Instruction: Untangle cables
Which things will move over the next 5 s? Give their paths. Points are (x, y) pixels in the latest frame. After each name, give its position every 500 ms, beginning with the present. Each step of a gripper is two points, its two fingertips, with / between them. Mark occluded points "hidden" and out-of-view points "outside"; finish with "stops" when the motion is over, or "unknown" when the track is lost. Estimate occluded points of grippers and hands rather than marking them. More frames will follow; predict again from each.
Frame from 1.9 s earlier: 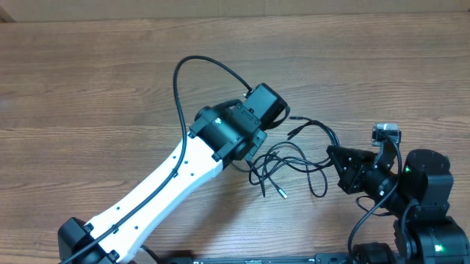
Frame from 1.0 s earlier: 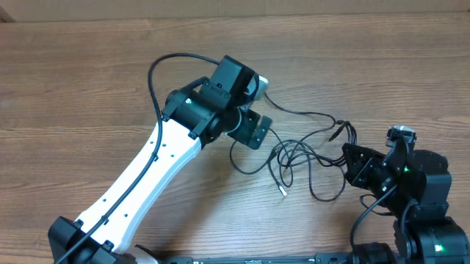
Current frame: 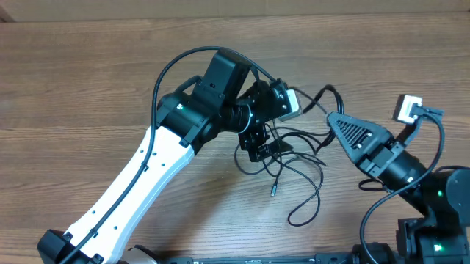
black cable with large USB plug: (297, 133) (300, 133) (299, 134) (295, 137) (286, 145) (280, 150) stops
black cable with black plugs: (279, 147) (278, 149) (277, 151) (276, 153) (269, 150) (264, 147) (262, 144) stops
black cable with silver plugs: (295, 177) (291, 182) (287, 183) (285, 180) (283, 171) (281, 165) stops
robot's left gripper: (280, 106)/(291, 147) (299, 130)/(303, 168) (301, 138)/(303, 155) (276, 134)/(276, 134) (262, 112)/(262, 112) (261, 96)/(270, 109) (191, 87)/(232, 95) (172, 89)/(214, 92) stops
robot's right gripper: (330, 115)/(330, 115) (337, 110)/(337, 110) (340, 111)/(340, 111) (339, 104)/(339, 104) (340, 132)/(345, 140) (333, 137)/(343, 149) (319, 133)/(336, 142) (264, 137)/(281, 135) (251, 132)/(267, 136) (235, 138)/(253, 143) (228, 138)/(248, 143)

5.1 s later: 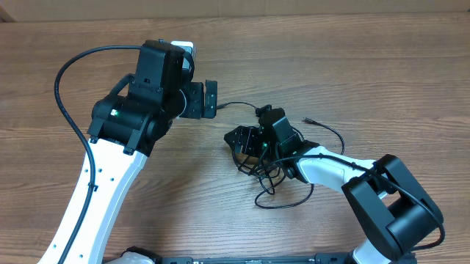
black cable with large USB plug: (280, 150) (280, 150) (280, 150) (279, 152) (302, 117) (331, 75) (388, 117) (414, 163) (439, 208) (423, 214) (425, 209)
black cable with black plugs: (261, 144) (261, 144) (261, 144) (261, 144) (261, 138) (261, 132) (264, 137) stops
black cable with silver plugs: (281, 165) (281, 165) (281, 165) (281, 165) (282, 157) (284, 148) stops
robot's right gripper: (227, 137)/(247, 142) (220, 138)/(237, 141) (222, 137)/(236, 139) (224, 137)/(232, 138) (227, 141)/(227, 141) (322, 41)/(322, 41) outside outside outside outside outside

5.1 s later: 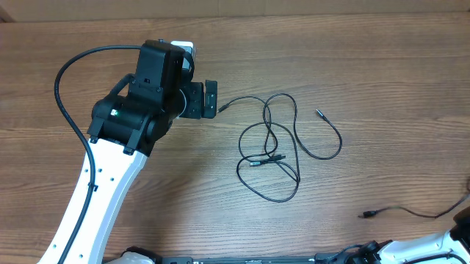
black cable with large USB plug: (427, 208) (432, 168) (432, 168) (431, 171) (430, 187) (406, 217) stops
robot's right gripper: outside outside (436, 102)/(461, 130) (417, 125)/(444, 148) (447, 143)/outside outside outside (420, 85)/(451, 107) (318, 107)/(355, 110) (276, 162)/(309, 154) (277, 180)/(292, 177)

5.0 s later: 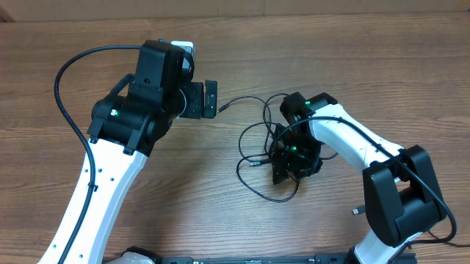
black cable with black plugs: (264, 137) (272, 124) (294, 92) (355, 74) (417, 91) (437, 108) (437, 123) (435, 128) (427, 128) (420, 128) (420, 128)
robot's right gripper: (277, 182)/(295, 178) (284, 170)/(284, 170) (315, 29)/(315, 29) outside outside outside outside (451, 102)/outside (469, 51)/outside (359, 67)/(392, 80) (278, 116)/(309, 127)

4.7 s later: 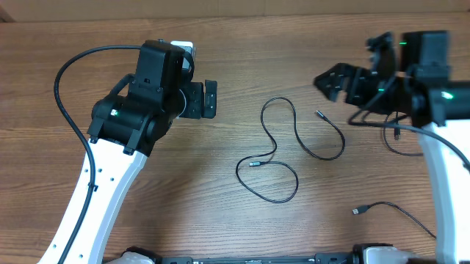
black cable with silver plugs: (286, 150) (286, 150) (286, 150) (286, 151) (289, 135) (294, 109) (337, 53) (416, 49) (432, 70) (413, 75) (408, 76)
robot's right gripper: (314, 85)/(346, 94) (258, 134)/(288, 146) (257, 145)/(271, 154) (270, 148)/(275, 151) (249, 148)/(257, 153) (262, 140)/(262, 140) outside outside outside (444, 3)/(462, 33) outside/(457, 14)

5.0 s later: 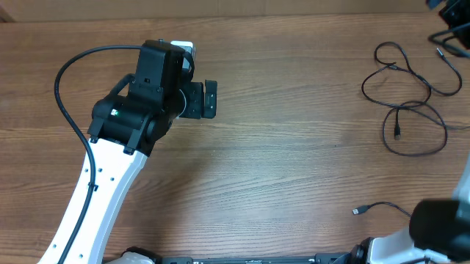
robot's left gripper: (171, 89)/(213, 92) (171, 89)/(213, 92) (171, 89)/(213, 92) (169, 89)/(212, 92) (163, 104)/(205, 110) (157, 122)/(197, 127) (140, 140)/(178, 144) (139, 154)/(177, 155) (124, 156)/(163, 153) stops
robot's right gripper: outside/(457, 14) (384, 58)/(410, 88) stops

